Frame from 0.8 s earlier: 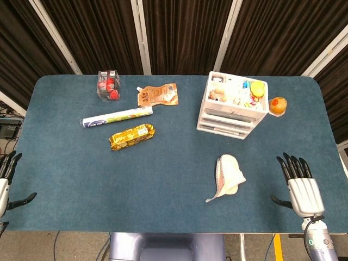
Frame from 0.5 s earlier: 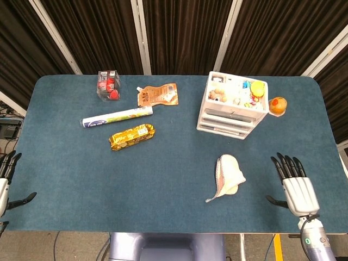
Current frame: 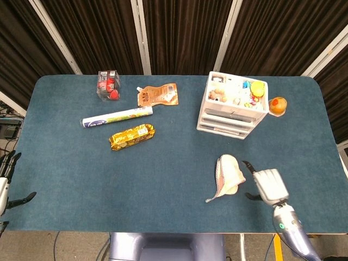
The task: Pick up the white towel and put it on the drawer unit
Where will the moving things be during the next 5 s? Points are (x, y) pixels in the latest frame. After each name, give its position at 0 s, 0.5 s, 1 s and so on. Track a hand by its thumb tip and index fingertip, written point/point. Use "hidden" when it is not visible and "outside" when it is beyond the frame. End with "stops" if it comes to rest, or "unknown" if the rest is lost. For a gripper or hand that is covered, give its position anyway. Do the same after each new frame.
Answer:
white towel: (228, 176) (227, 176) (224, 182) (237, 156) (258, 139) (278, 133) (276, 130) (267, 128) (262, 127) stops
right robot hand: (245, 194)/(243, 161) (234, 191)/(230, 161) (227, 191)/(223, 170) (238, 165)/(239, 148) (257, 149)/(263, 133) (273, 143)/(283, 128) (271, 140)/(281, 127) (262, 138)/(271, 124) (257, 136)/(266, 122) stops

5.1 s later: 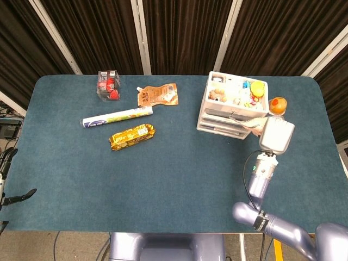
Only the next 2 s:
white towel: (263, 127) (261, 126) (259, 129) (251, 138) (239, 148)
right robot hand: (258, 135)/(267, 122) (257, 134)/(265, 121) (255, 137)/(263, 123) (251, 144)/(260, 127) (249, 154)/(262, 125)

